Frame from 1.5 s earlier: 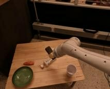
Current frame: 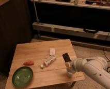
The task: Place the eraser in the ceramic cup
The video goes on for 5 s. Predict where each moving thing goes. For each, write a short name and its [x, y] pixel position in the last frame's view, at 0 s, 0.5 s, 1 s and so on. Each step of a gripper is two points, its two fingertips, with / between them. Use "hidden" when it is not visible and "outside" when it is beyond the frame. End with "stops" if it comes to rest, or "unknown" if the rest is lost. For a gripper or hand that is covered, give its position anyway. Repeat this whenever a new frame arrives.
black eraser: [68, 60] [70, 61] [71, 62] stops
robot's right gripper: [68, 63]/[66, 63] [72, 65]/[70, 66] [71, 65]/[70, 66] [72, 64]/[69, 66] [72, 65]/[69, 66] [72, 65]/[69, 66] [72, 65]/[70, 66] [72, 65]/[70, 66] [72, 65]/[70, 66] [73, 65]/[69, 67] [75, 64]/[67, 68]

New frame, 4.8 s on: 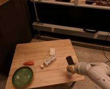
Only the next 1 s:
black eraser: [71, 62] [70, 63] [70, 69]

